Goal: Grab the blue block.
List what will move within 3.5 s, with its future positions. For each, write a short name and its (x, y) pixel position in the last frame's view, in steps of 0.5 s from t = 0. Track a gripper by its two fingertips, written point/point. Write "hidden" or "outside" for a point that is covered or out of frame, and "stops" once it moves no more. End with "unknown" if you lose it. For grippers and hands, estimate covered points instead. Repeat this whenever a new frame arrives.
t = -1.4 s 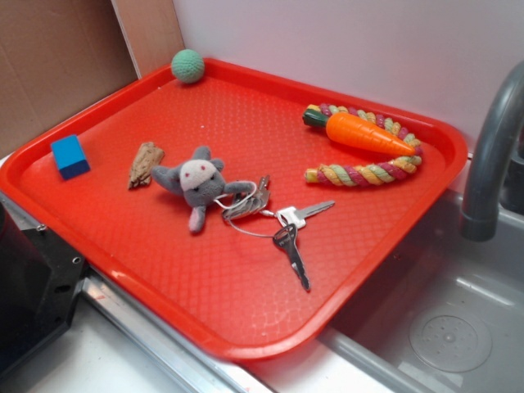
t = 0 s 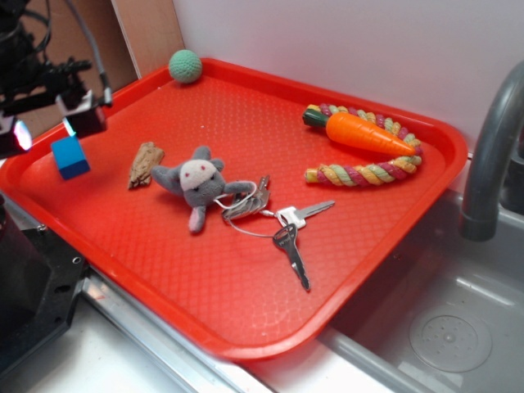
blue block: (70, 157) (70, 152) (70, 148) (72, 148) (73, 148) (69, 143) (57, 111) (45, 79)
robot's right gripper: (29, 148)/(90, 131) (25, 175)/(84, 163) (46, 159)/(104, 148) (27, 145)/(86, 125) (33, 148)/(88, 128) (40, 165)/(94, 145) (68, 160)/(108, 150) (52, 98)/(90, 96)

